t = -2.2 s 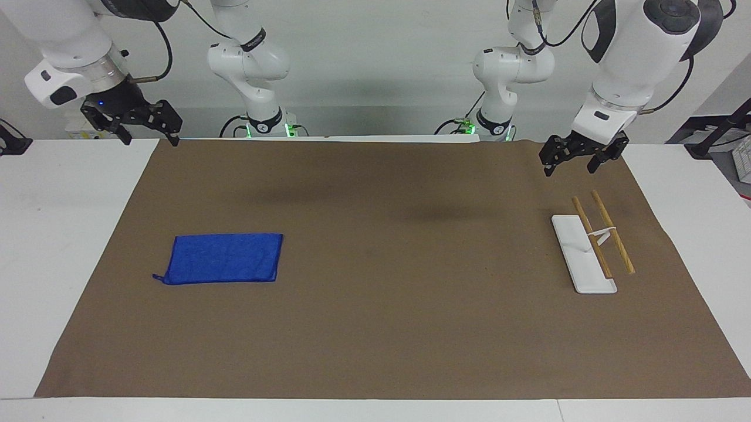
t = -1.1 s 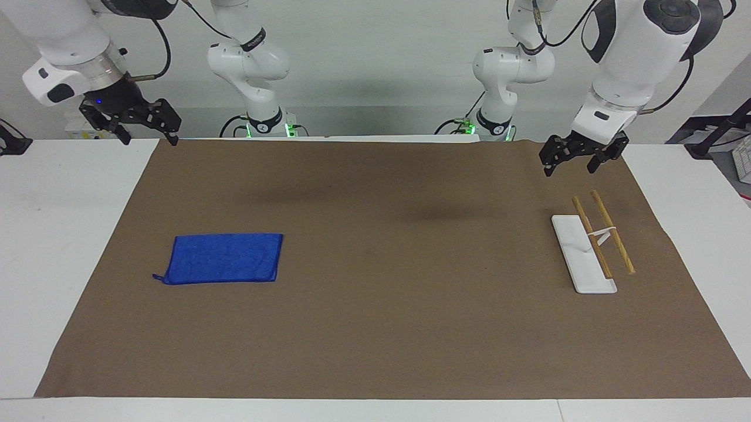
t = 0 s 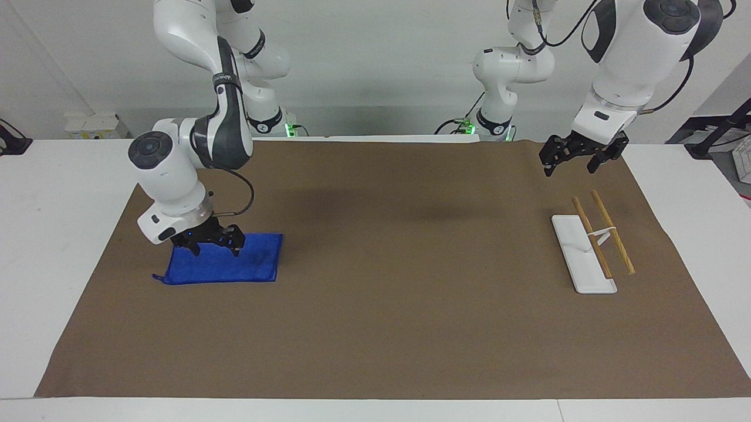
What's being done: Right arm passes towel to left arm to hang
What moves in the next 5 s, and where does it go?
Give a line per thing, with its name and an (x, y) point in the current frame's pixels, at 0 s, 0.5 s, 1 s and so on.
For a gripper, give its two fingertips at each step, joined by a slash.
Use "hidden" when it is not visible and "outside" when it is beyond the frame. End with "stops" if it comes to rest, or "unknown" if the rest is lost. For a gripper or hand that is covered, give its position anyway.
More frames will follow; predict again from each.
blue towel: (224, 258) (224, 258) (224, 258) (225, 260) (244, 256) (288, 240) (343, 218) (367, 205) (382, 197) (392, 195) (402, 199)
robot's left gripper: (550, 173)/(590, 169) (550, 173)/(590, 169) (550, 173)/(590, 169) (550, 173)/(590, 169) (550, 173)/(590, 169) (544, 174)/(582, 167) (534, 176)/(564, 163) (523, 193)/(536, 172) (491, 198)/(496, 172) (460, 199)/(459, 173) (439, 196)/(438, 172)
robot's right gripper: (199, 253)/(235, 253) (204, 267)/(236, 267) (209, 269)/(238, 268) (218, 270)/(231, 270) (229, 264)/(230, 264) (276, 239)/(278, 239) (328, 220)/(329, 220) (357, 201)/(357, 202) (368, 196)/(368, 197) (377, 192)/(377, 193) (387, 195)/(387, 196)

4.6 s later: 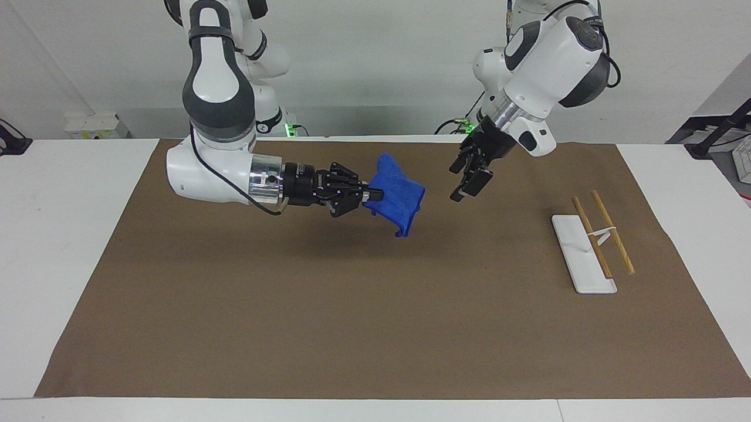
blue towel: (394, 195) (404, 200) (412, 202) (412, 203) (414, 204) (416, 205) (419, 209) (436, 218) (471, 234) (512, 229) (555, 228)
robot's left gripper: (455, 199)/(453, 173) (437, 196)/(436, 172) (437, 212)/(432, 189) (437, 216)/(429, 195) (432, 211)/(429, 203) (436, 208)/(434, 204) (438, 207)/(437, 204) (446, 208)/(446, 206) (485, 212)/(485, 212) (540, 208)/(540, 207) (576, 212)/(576, 211)
robot's right gripper: (381, 192)/(382, 193) (391, 197)/(391, 199) (400, 199)/(400, 200) (400, 199)/(400, 200) (400, 199)/(400, 200) (399, 195)/(400, 203) (381, 187)/(388, 209) (323, 218)/(350, 225) (231, 231)/(268, 235) (159, 174)/(202, 179) (120, 144)/(165, 148)

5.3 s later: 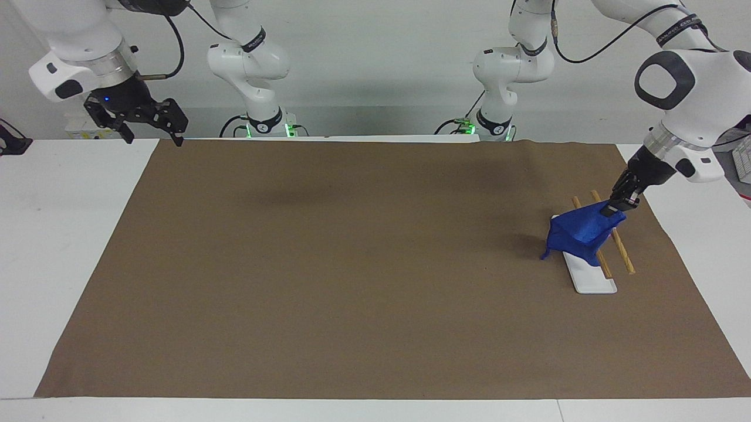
blue towel: (582, 232) (600, 234) (613, 231) (612, 231) (614, 233) (603, 235) (590, 238) stops
robot's left gripper: (607, 213)/(607, 212) (636, 218)/(636, 217) (663, 214)/(664, 214) (662, 214)/(663, 214) (667, 220)/(668, 220) (662, 221)/(672, 220) (651, 219)/(686, 216) (608, 215)/(642, 209) (575, 194)/(612, 186) stops

